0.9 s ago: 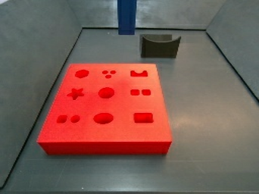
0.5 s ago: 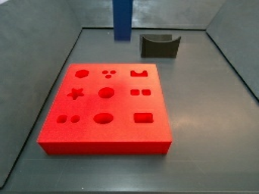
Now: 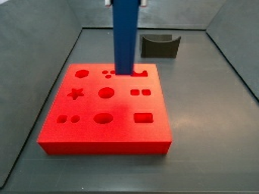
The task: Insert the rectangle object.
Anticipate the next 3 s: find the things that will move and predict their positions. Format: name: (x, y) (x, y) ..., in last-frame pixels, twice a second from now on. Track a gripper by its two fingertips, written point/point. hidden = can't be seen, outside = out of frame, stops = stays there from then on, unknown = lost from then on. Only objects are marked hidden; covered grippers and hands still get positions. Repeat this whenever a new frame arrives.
blue rectangular peg: (125, 29) (140, 38) (148, 59) (153, 76) (150, 79) (150, 83) (149, 95)
robot gripper: (108, 6)/(143, 6) (125, 7)/(167, 9) (135, 38)/(171, 39) (143, 64)/(174, 63) (139, 69)/(170, 68) (138, 73)/(168, 72) (137, 87)/(165, 86)

